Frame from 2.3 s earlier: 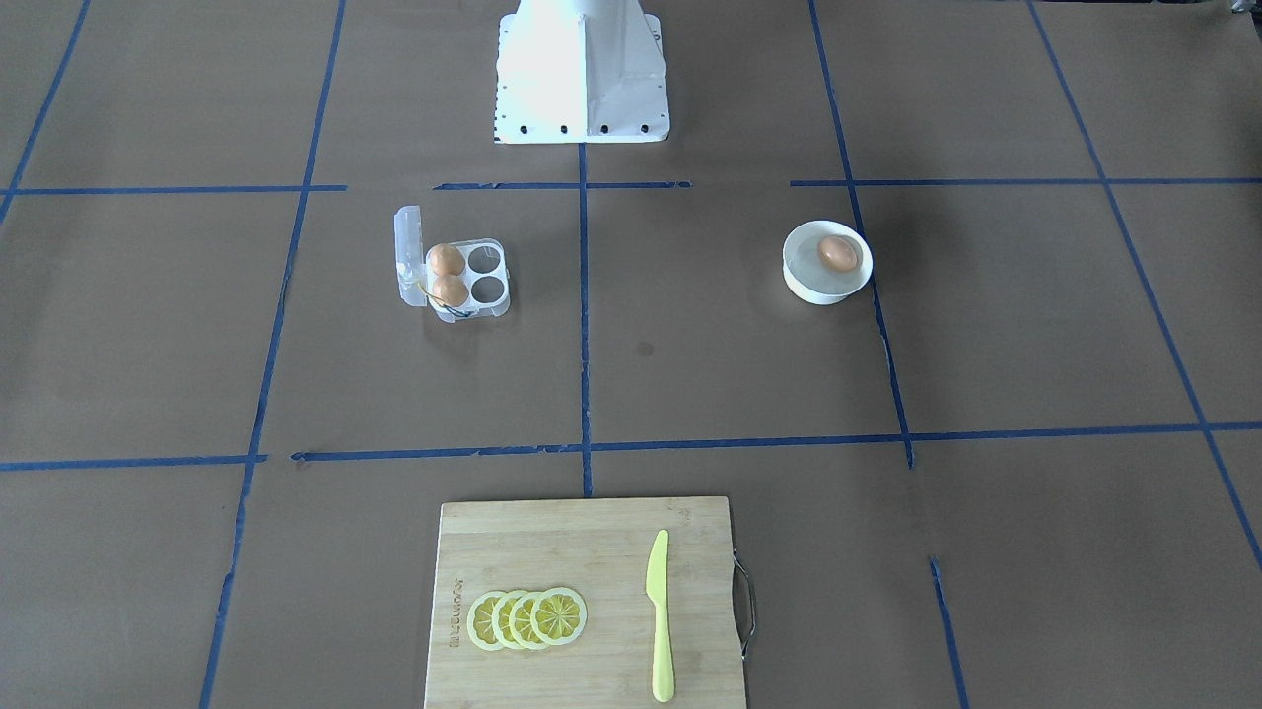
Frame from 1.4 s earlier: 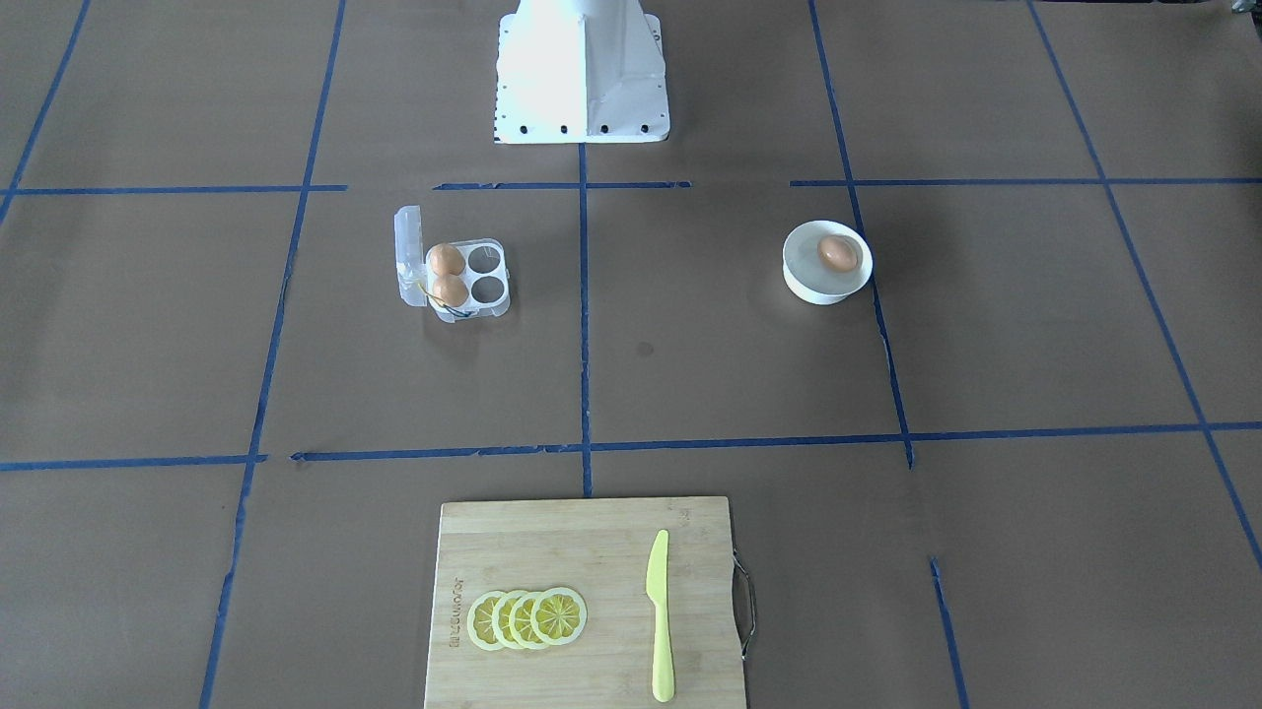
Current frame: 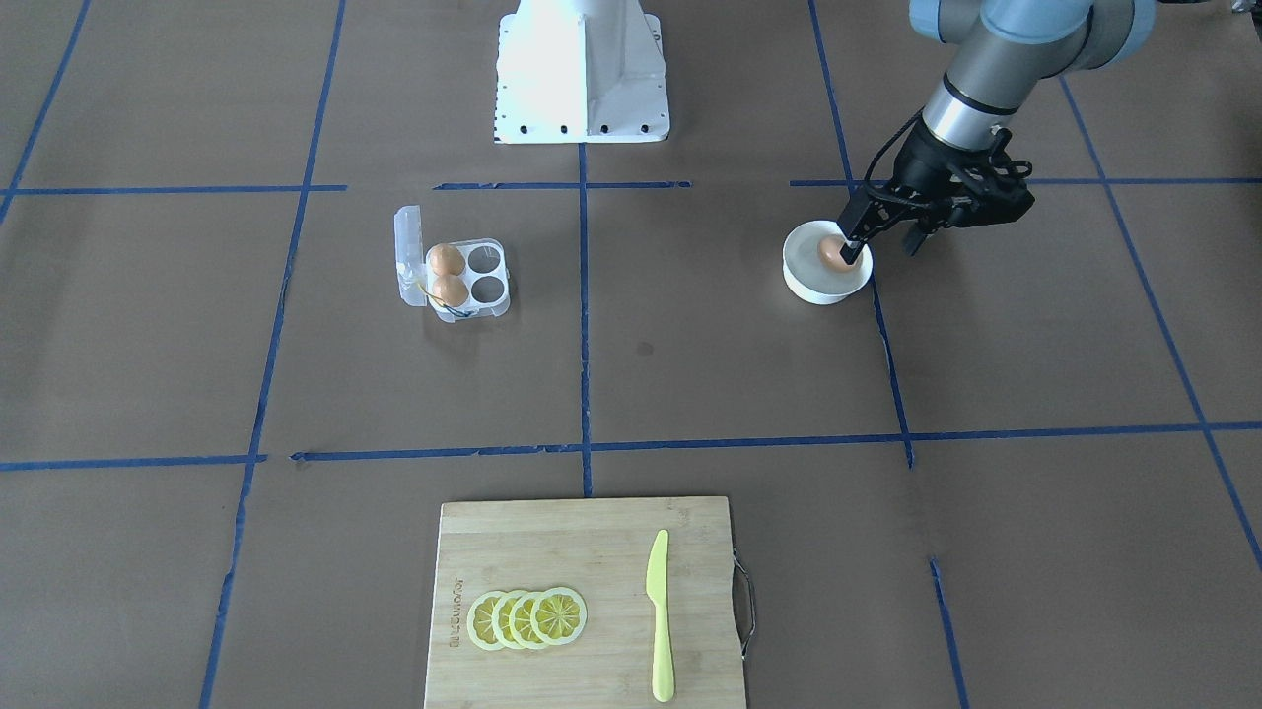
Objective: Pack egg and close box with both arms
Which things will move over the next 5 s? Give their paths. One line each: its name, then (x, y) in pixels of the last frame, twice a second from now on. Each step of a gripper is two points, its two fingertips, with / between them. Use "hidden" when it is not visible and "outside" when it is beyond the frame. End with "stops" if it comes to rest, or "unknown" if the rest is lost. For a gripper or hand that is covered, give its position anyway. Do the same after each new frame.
robot's left gripper: (907, 255)/(850, 261) (870, 258)/(817, 267) (858, 262)/(811, 272) (855, 263)/(809, 272) (851, 261)/(806, 271) (852, 257)/(806, 267) (854, 255)/(809, 266) (852, 255)/(807, 266) stops

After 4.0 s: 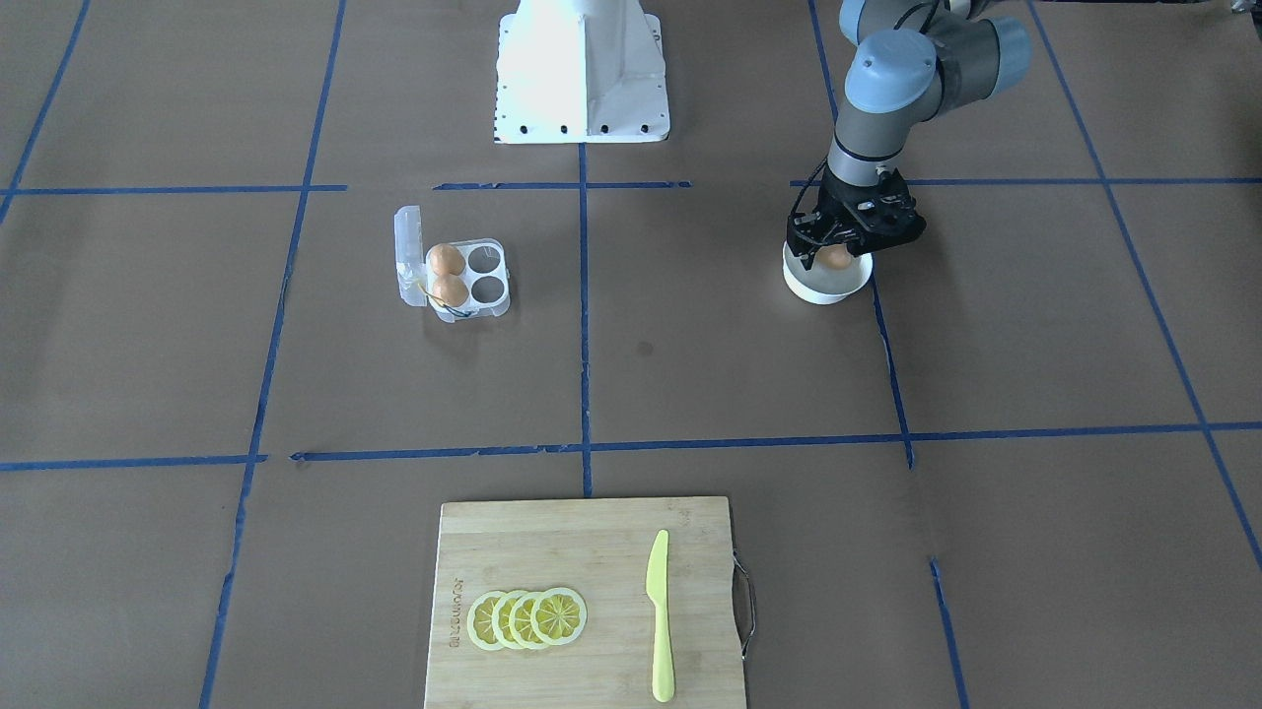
brown egg: (836, 254) (833, 255) (831, 257) (828, 258) (828, 246) (828, 234) (807, 228) (718, 243) (630, 255) (543, 259) (486, 260)
robot's left gripper: (852, 257)/(807, 268) (848, 260)/(806, 270) (846, 260)/(807, 270) (843, 261)/(808, 270) (839, 261)/(808, 268) (837, 256)/(807, 263) (843, 224)/(811, 231) (768, 236)/(734, 239) (635, 268)/(600, 259) (524, 273)/(490, 262) (501, 274)/(468, 262)

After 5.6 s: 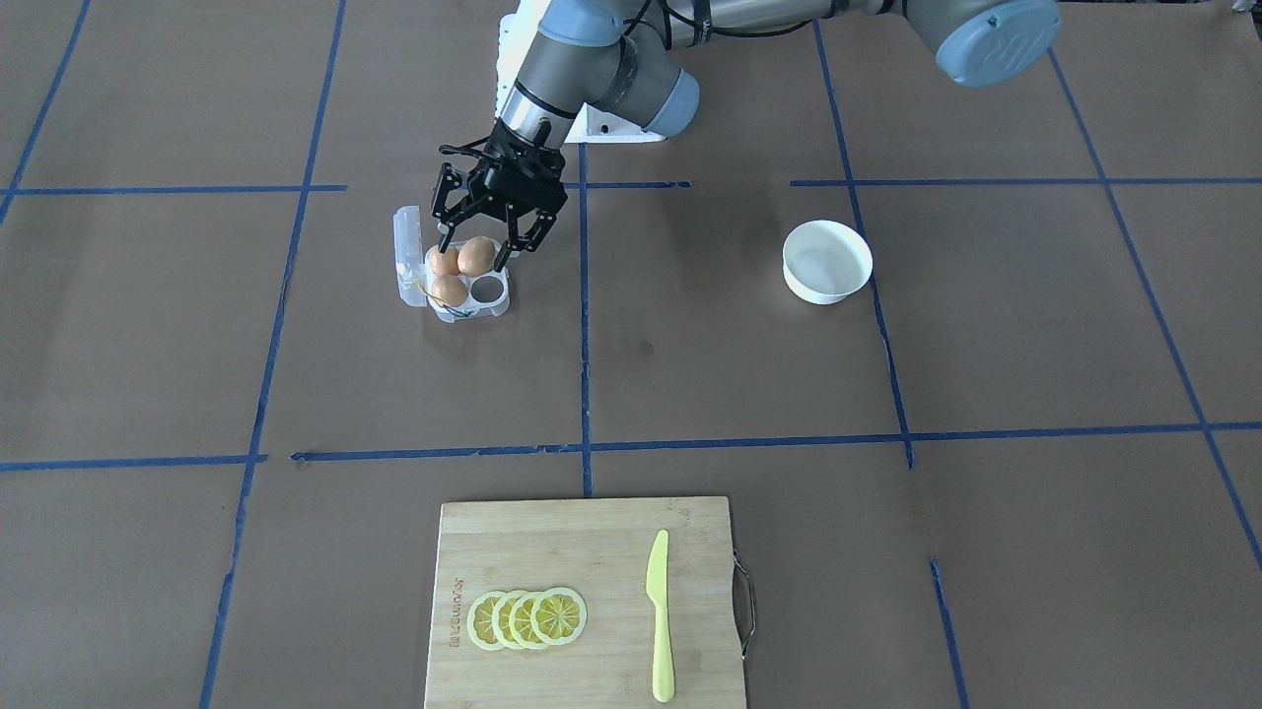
robot's left gripper: (487, 270)/(447, 256) (493, 254)/(426, 224) (545, 264)/(476, 232) (651, 281)/(572, 253) (838, 311)/(748, 285) (984, 314)/(882, 286) (1023, 316)/(914, 287) (1027, 315)/(918, 286) (1030, 319)/(922, 290) (1049, 332)/(947, 304) (1176, 364)/(1071, 331)
robot's right gripper: outside outside outside outside (130, 273)/(97, 277) (254, 267)/(254, 267) (368, 265)/(368, 265) (461, 252)/(461, 252) (521, 252)/(520, 252) (551, 241)/(505, 263) (408, 304)/(337, 329)

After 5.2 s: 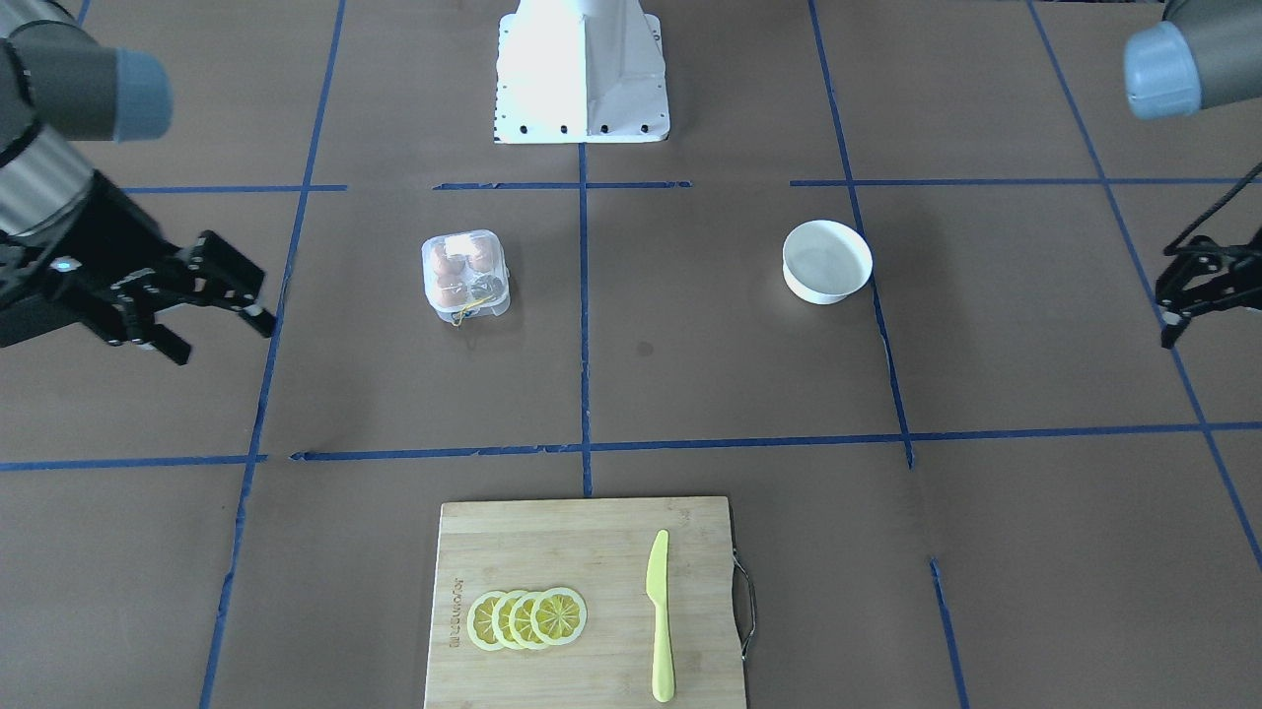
robot's left gripper: outside/(1169, 343) outside outside outside outside outside outside outside outside outside outside
robot's right gripper: (274, 328)/(195, 354) outside outside outside outside outside outside outside outside outside outside

